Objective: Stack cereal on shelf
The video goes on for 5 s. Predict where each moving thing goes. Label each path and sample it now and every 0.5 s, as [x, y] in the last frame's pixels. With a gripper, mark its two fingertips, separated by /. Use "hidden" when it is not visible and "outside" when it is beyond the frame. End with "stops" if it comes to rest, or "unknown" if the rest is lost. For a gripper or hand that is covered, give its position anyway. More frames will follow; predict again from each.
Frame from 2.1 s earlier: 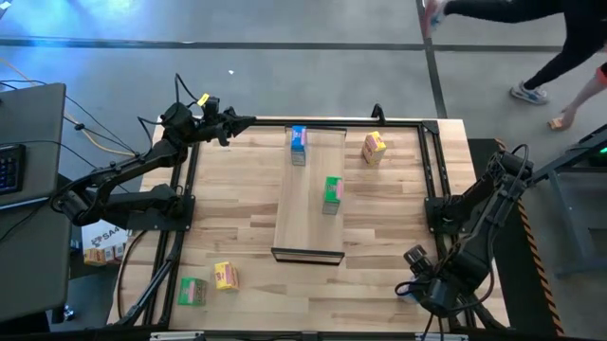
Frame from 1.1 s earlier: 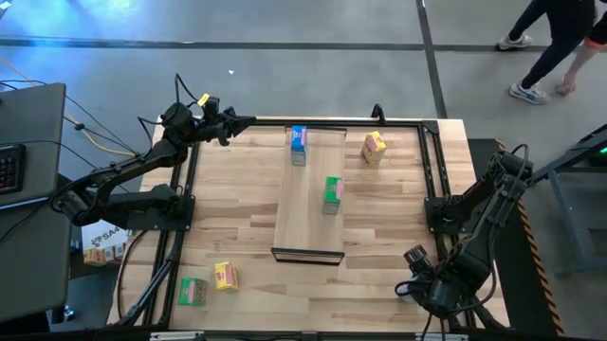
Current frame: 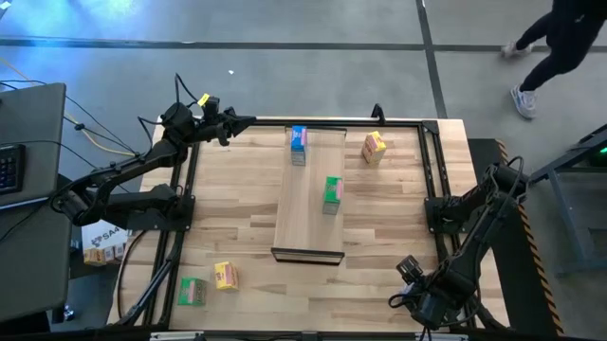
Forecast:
blue cereal box: [410, 292] [409, 282] [403, 235] [363, 172] [344, 148] [340, 151] [332, 150] [330, 149] [328, 149] stops
robot's right gripper: [424, 302]/[411, 286] [422, 297]/[415, 287] [414, 245]/[412, 234] [380, 147]/[386, 140] [345, 135]/[352, 133] [337, 145]/[346, 144] [332, 143]/[340, 142] [325, 142]/[341, 141] [329, 131]/[344, 131] [356, 153]/[364, 150] [339, 163]/[339, 163]

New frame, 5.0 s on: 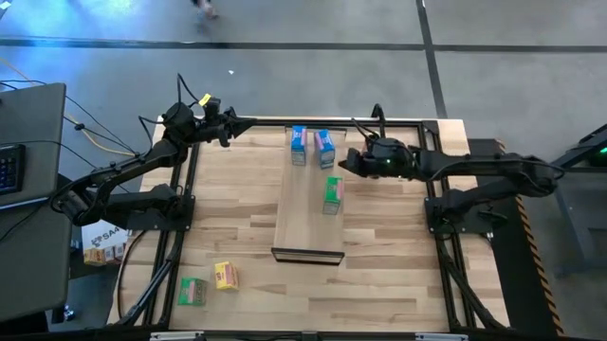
robot's left gripper: [257, 121]/[257, 121] [257, 121]/[257, 121] [257, 122]/[257, 122] [257, 122]/[257, 122] [257, 123]/[257, 123] [251, 118]/[251, 119] [250, 112]/[250, 112] [249, 108]/[249, 108] [246, 113]/[245, 116] [252, 127]/[247, 135] [239, 193]/[239, 198]
robot's right gripper: [339, 163]/[339, 163] [338, 150]/[338, 150] [335, 158]/[335, 158] [330, 159]/[330, 159] [336, 156]/[336, 156] [376, 130]/[376, 130] [366, 130]/[372, 129] [369, 132]/[387, 130] stops

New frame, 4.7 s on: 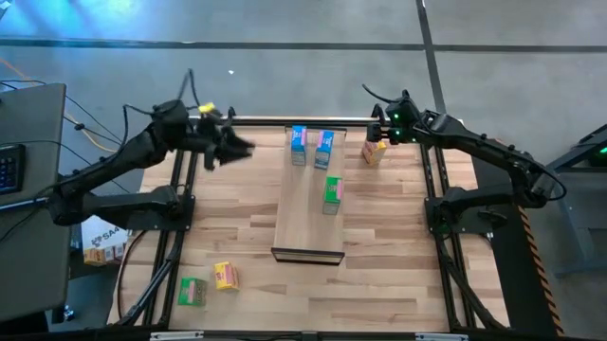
robot's left gripper: [255, 147]/[252, 154] [222, 215]/[227, 218] [197, 256]/[207, 262] [175, 277]/[188, 282] [178, 283]/[192, 289] [180, 287]/[194, 292] [181, 285]/[195, 291] [180, 284]/[194, 290] [177, 285]/[194, 290] [178, 288]/[196, 293] [181, 290]/[198, 294]

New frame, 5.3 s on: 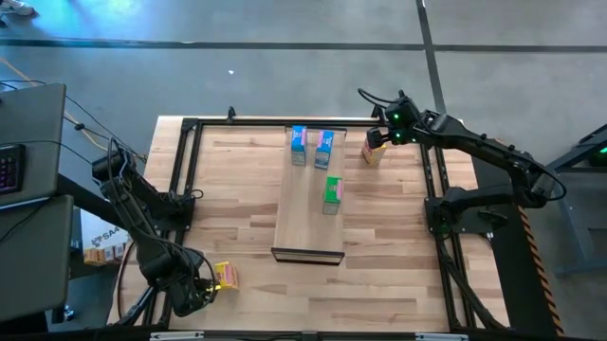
green cereal box: [193, 292] [193, 292] [190, 282] [219, 229] [249, 198] [273, 191] [282, 191] [292, 192] [300, 193] stops
robot's left gripper: [182, 290]/[199, 295] [183, 290]/[197, 294] [176, 286]/[188, 289] [204, 220]/[207, 215] [241, 202]/[243, 199] [252, 186]/[258, 189] [280, 173]/[284, 183] [293, 180]/[297, 192] [298, 183]/[302, 195] [302, 184]/[305, 198] [293, 170]/[297, 186]

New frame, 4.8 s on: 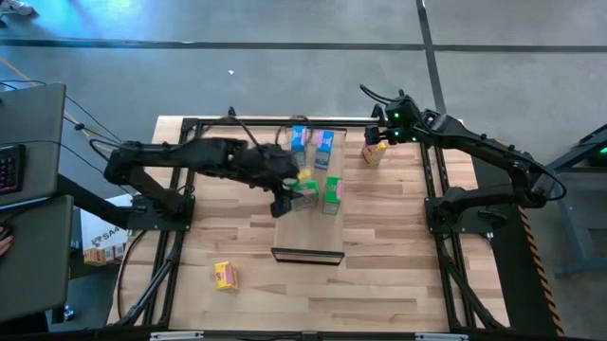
robot's left gripper: [299, 178]/[303, 194] [284, 169]/[286, 175] [287, 177]/[287, 177] [295, 184]/[295, 184] [294, 197]/[294, 197] [294, 208]/[294, 208] [295, 223]/[295, 223] [306, 220]/[306, 220] [308, 210]/[308, 210] [309, 208]/[309, 208] [285, 187]/[285, 187]
robot's right gripper: [364, 134]/[381, 133] [364, 133]/[381, 133] [364, 133]/[381, 132] [364, 133]/[381, 132] [364, 133]/[381, 132] [364, 133]/[381, 132] [364, 133]/[381, 132] [364, 133]/[381, 132] [364, 133]/[382, 132] [365, 132]/[382, 132] [382, 138]/[402, 137]

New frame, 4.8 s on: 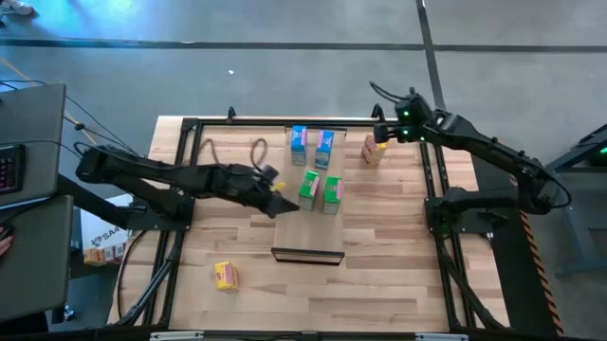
yellow cereal box: [374, 148] [374, 148] [374, 148] [374, 148] [385, 152] [381, 190] [366, 224] [341, 225] [332, 228] stops
robot's left gripper: [300, 209]/[300, 209] [271, 163]/[271, 163] stops
robot's right gripper: [371, 131]/[389, 130] [372, 138]/[390, 136] [367, 145]/[385, 140] [366, 147]/[381, 144] [380, 149]/[387, 146] [395, 202]/[399, 198] [372, 221]/[372, 215] [342, 227]/[344, 218] [332, 234]/[334, 224] [330, 240]/[332, 225] [331, 240]/[331, 222]

